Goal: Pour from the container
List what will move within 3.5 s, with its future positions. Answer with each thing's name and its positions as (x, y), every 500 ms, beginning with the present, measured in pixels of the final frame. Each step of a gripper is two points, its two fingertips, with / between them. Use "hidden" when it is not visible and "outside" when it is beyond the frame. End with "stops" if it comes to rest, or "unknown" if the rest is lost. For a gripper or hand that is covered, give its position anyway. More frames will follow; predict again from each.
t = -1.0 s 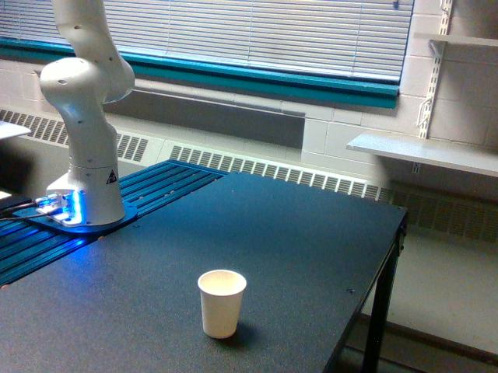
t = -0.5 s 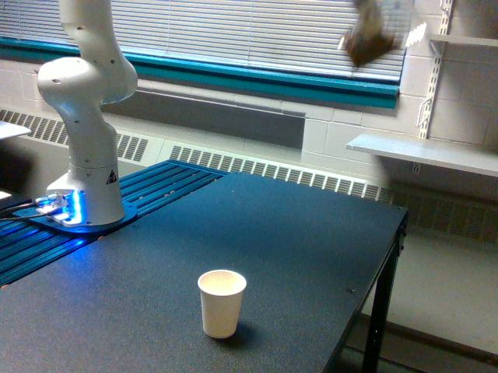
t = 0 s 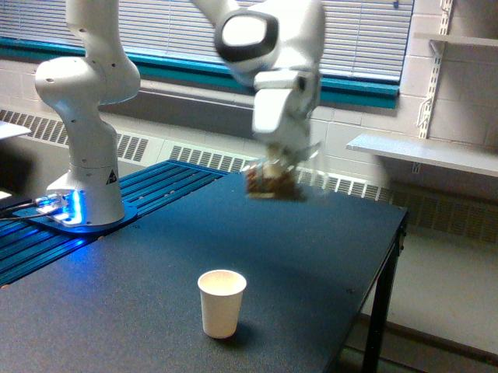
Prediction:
clear plastic container: (283, 178) (222, 217) (194, 222) (181, 229) (181, 234) (176, 232) (172, 232) (170, 229)
brown almonds: (273, 186) (216, 223) (192, 231) (177, 239) (177, 242) (180, 246) (191, 260) (213, 294)
gripper: (285, 182)/(286, 183) (224, 218)/(225, 219) (193, 225)/(194, 225) (176, 232)/(177, 233) (176, 237)/(178, 237) (173, 235)/(174, 236) (169, 234)/(170, 235) (166, 232)/(167, 234)

